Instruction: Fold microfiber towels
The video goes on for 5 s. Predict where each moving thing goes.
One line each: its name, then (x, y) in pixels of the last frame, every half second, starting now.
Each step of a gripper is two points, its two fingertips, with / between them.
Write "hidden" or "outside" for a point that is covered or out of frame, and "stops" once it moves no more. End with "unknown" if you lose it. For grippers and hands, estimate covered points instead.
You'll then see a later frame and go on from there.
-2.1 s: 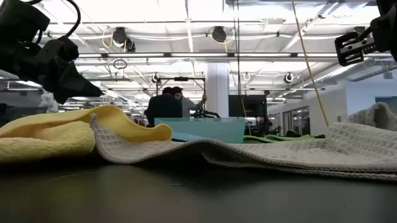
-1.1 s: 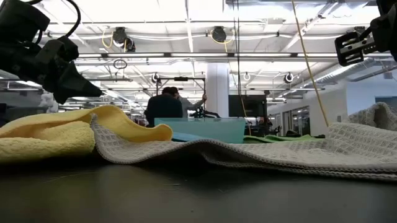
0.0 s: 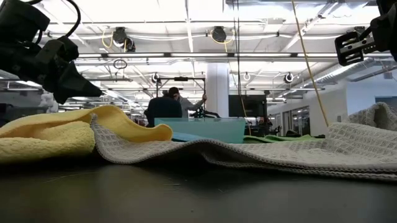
robot's left gripper: (103, 96)/(103, 94) (103, 96)/(103, 94) (109, 81)/(110, 80) (114, 44)/(114, 41) (131, 29)/(132, 27) (162, 27)/(162, 27) (169, 39)/(169, 38) (182, 52)/(182, 51) (169, 60)/(169, 60) (118, 100)/(118, 100) (97, 104)/(103, 104)
robot's right gripper: outside (379, 17)/(378, 17) (311, 49)/(311, 49) (306, 40)/(306, 40) (292, 16)/(292, 16) (297, 40)/(297, 40) (384, 66)/(384, 66) (367, 64)/(367, 64) (354, 65)/(354, 65) (353, 65)/(353, 65) (350, 65)/(350, 65)

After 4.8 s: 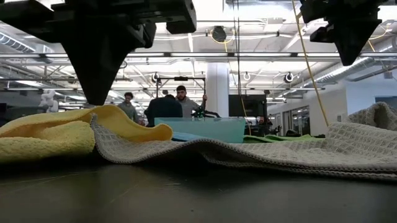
gray waffle-weave towel: (279, 151) (279, 151) (279, 151) (278, 151) (278, 151) (279, 151) (282, 152) (284, 152) (288, 151) (295, 150) (303, 149)
yellow microfiber towel: (71, 134) (71, 134) (71, 134) (70, 135) (69, 135) (70, 135) (72, 135) (74, 135) (77, 135) (80, 135) (84, 135)
robot's left gripper: (95, 104)/(97, 104) (94, 105)/(112, 104) (92, 107)/(118, 107) (86, 136)/(114, 135) (86, 135)/(114, 136) (101, 135)/(107, 135) (127, 131)/(128, 131) (133, 131)/(134, 131) (142, 131)/(142, 130) (177, 129)/(177, 128) (223, 106)/(223, 106)
robot's right gripper: (350, 65)/(350, 65) (350, 65)/(350, 65) (350, 65)/(350, 65) (350, 65)/(350, 65) (351, 65)/(351, 65) (352, 65)/(352, 65) outside outside outside outside outside

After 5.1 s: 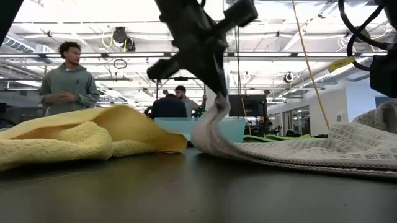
gray waffle-weave towel: (304, 149) (301, 147) (298, 146) (297, 146) (297, 146) (279, 139) (261, 133) (243, 127) stops
green microfiber towel: (287, 141) (287, 141) (287, 141) (288, 141) (292, 141) (308, 141) (325, 142) (341, 143) stops
robot's left gripper: (223, 96)/(223, 96) (205, 54)/(205, 54) (200, 58)/(200, 58) (201, 59)/(201, 59) (201, 59)/(201, 59) (200, 60)/(200, 60) (201, 58)/(201, 58) (180, 39)/(180, 39) (181, 57)/(181, 57) stops
robot's right gripper: outside outside (289, 81)/(289, 81) (288, 122)/(288, 122) (332, 157)/(332, 157) (327, 135)/(327, 135) (291, 80)/(291, 80) (291, 60)/(291, 60) (313, 92)/(309, 93) (294, 92)/(277, 97) (289, 153)/(273, 152)

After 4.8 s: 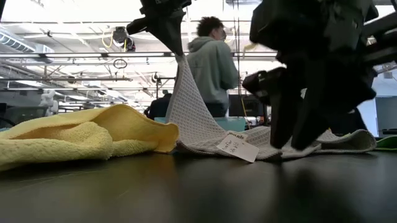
gray waffle-weave towel: (243, 129) (243, 129) (243, 129) (243, 129) (255, 114) (264, 100) (262, 93) (252, 87) (248, 84) (249, 94) (258, 113)
robot's left gripper: (181, 56)/(181, 56) (181, 56)/(181, 56) (180, 56)/(180, 56) (181, 56)/(181, 56) (181, 56)/(181, 56) (180, 55)/(180, 55) (178, 49)/(178, 49) (172, 35)/(172, 35) (174, 34)/(174, 34) (162, 28)/(162, 28) (149, 50)/(149, 50)
robot's right gripper: (293, 149)/(277, 148) (274, 147)/(260, 146) (286, 151)/(270, 149) (283, 165)/(271, 163) (277, 124)/(277, 124) (263, 10)/(263, 10) outside outside (279, 8)/(279, 8) (283, 15)/(283, 15) (336, 2)/(336, 2)

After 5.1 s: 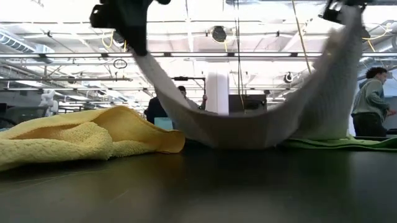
gray waffle-weave towel: (261, 118) (261, 141) (254, 149) (264, 134) (280, 119) (281, 122) (280, 129) (281, 134) (278, 140) (279, 143) (279, 143)
robot's left gripper: (142, 57)/(142, 57) (127, 54)/(127, 54) (103, 49)/(103, 49) (144, 97)/(144, 97) (179, 85)/(179, 85) (166, 97)/(166, 97) (174, 102)/(174, 102) (173, 114)/(173, 114) (172, 112)/(174, 113) (172, 109)/(177, 110) (182, 107)/(187, 108)
robot's right gripper: (353, 5)/(353, 5) outside outside outside outside outside outside (385, 115)/(385, 115) (383, 130)/(382, 130) (350, 85)/(349, 90) (372, 112)/(372, 112)

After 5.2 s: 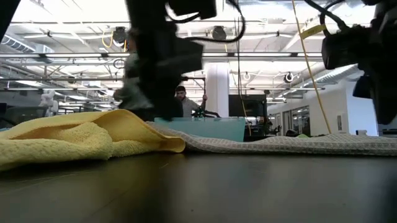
gray waffle-weave towel: (279, 143) (279, 143) (274, 144) (274, 144) (274, 144) (273, 145) (249, 150) (208, 153) (195, 154) stops
yellow microfiber towel: (84, 136) (84, 136) (37, 142) (22, 143) stops
robot's left gripper: (163, 119)/(168, 120) (107, 127)/(107, 127) (5, 150)/(5, 150) (79, 102)/(79, 102) (177, 117)/(177, 117) (167, 152)/(167, 152) (121, 169)/(121, 169) (66, 170)/(66, 170) (60, 146)/(60, 146) (111, 116)/(111, 116) (134, 118)/(135, 118)
robot's right gripper: (389, 122)/(389, 123) (391, 120)/(391, 120) (390, 120)/(390, 120) (389, 118)/(389, 118) (386, 117)/(386, 117) (386, 117)/(386, 117) (386, 116)/(386, 116) (393, 115)/(393, 115) (393, 115)/(393, 115) (387, 117)/(387, 117) outside

